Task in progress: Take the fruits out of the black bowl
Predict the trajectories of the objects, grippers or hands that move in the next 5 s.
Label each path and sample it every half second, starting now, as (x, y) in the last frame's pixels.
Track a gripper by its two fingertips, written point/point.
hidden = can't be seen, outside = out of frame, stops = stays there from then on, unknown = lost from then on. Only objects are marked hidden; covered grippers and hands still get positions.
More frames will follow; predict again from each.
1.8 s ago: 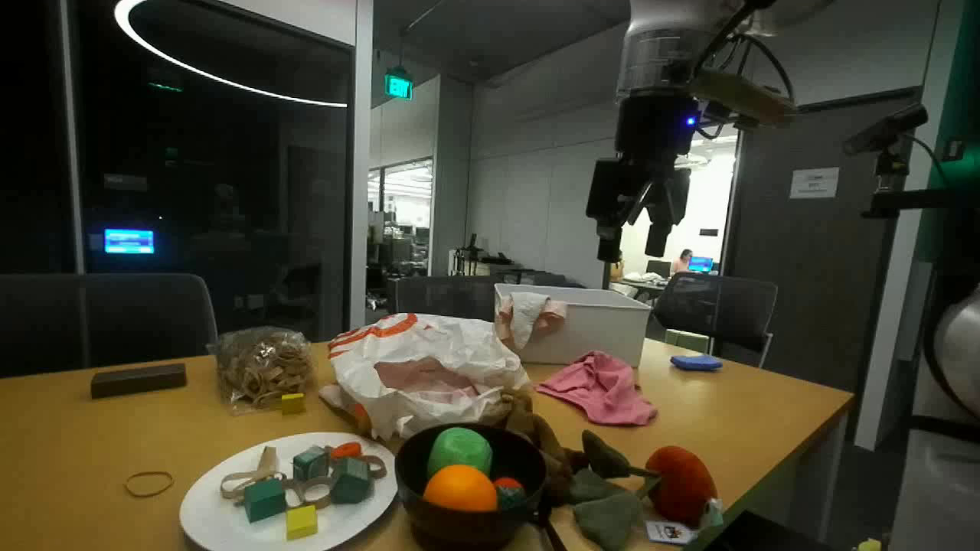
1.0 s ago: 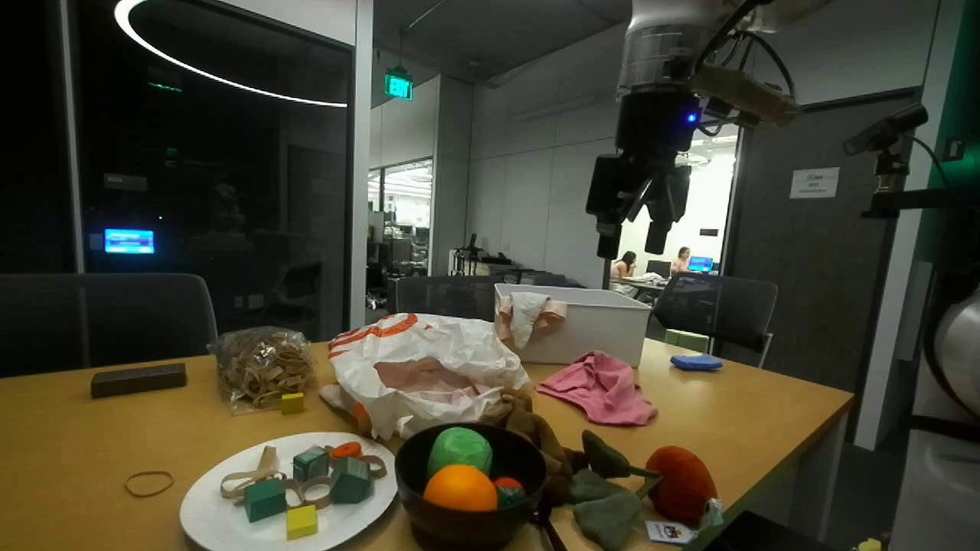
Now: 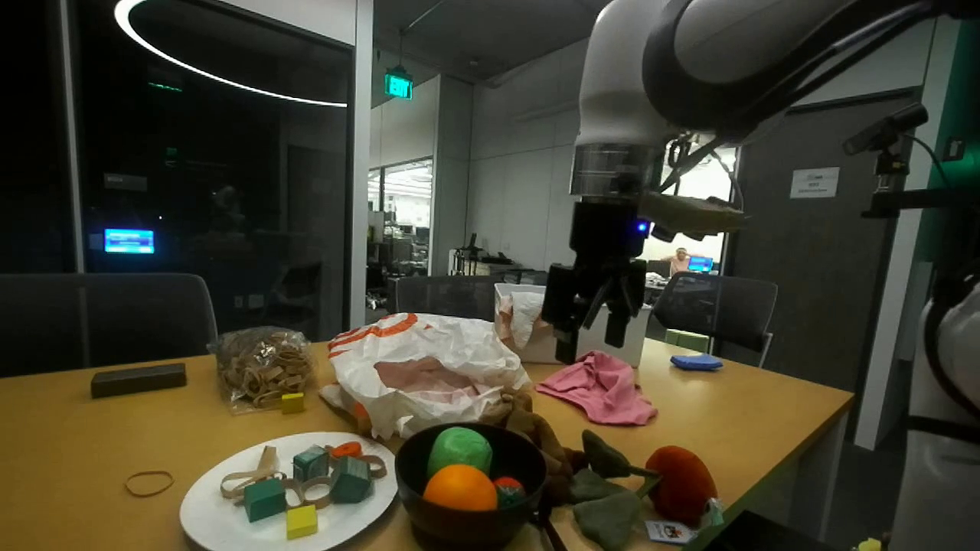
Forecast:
black bowl: (470, 485) (470, 485) (470, 485) (470, 485) (470, 485) (472, 483) (475, 479) (478, 473) (475, 423) (472, 372) (468, 344)
orange fruit: (461, 496) (461, 496) (461, 496) (461, 496) (461, 496) (467, 494) (476, 492) (483, 486) (472, 436) (460, 385) (454, 359)
green round fruit: (459, 458) (459, 458) (459, 458) (459, 458) (459, 458) (460, 456) (461, 453) (463, 447) (465, 400) (467, 354) (469, 328)
small red strawberry: (507, 494) (507, 494) (507, 494) (507, 494) (507, 494) (509, 488) (512, 478) (514, 467) (507, 423) (499, 379) (493, 355)
gripper: (612, 343)/(568, 360) (615, 383)/(565, 402) (599, 387)/(548, 405) (578, 410)/(527, 427) (563, 438)/(512, 457) (554, 468)/(523, 482) (536, 471)/(531, 473) (534, 434)/(529, 436) (537, 401)/(533, 401) (530, 354)/(525, 354) (525, 321)/(521, 321)

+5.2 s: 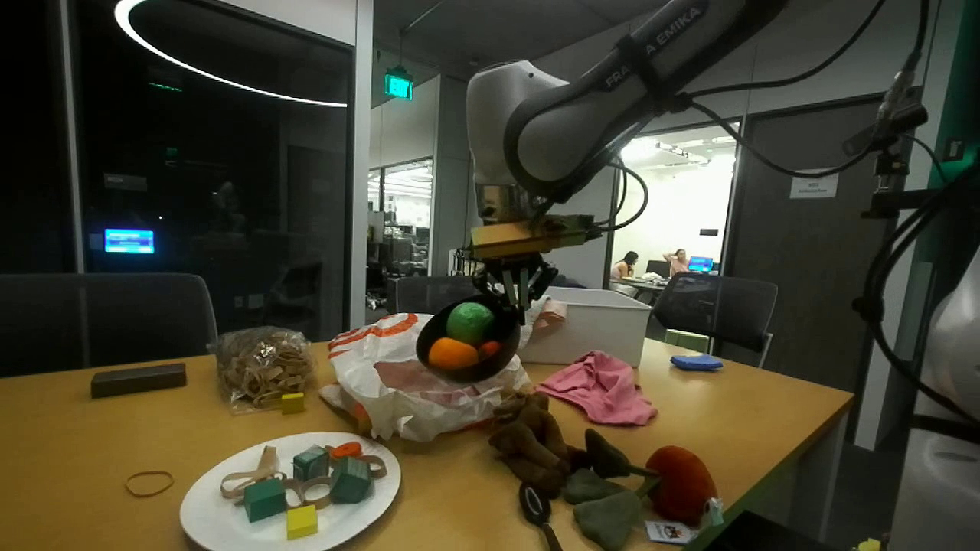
black bowl: (467, 340) (457, 330) (456, 330) (452, 316) (452, 305) (458, 305) (452, 320) (445, 340) (451, 420) (453, 497) (461, 509)
orange fruit: (453, 357) (442, 348) (436, 350) (432, 377) (430, 398) stops
green round fruit: (470, 324) (460, 317) hidden hidden hidden (485, 418) (484, 414) (484, 413) hidden (482, 412) (482, 412)
small red strawberry: (490, 352) (476, 346) hidden (435, 364) hidden hidden hidden hidden hidden hidden hidden
gripper: (520, 321)/(516, 322) (503, 314)/(500, 315) (498, 312)/(494, 312) (496, 312)/(492, 313) (492, 273)/(489, 274) (500, 288)/(497, 289) (497, 300)/(494, 301) (495, 310)/(491, 311) (508, 380)/(504, 382) (511, 461)/(506, 464) (558, 477)/(532, 498)

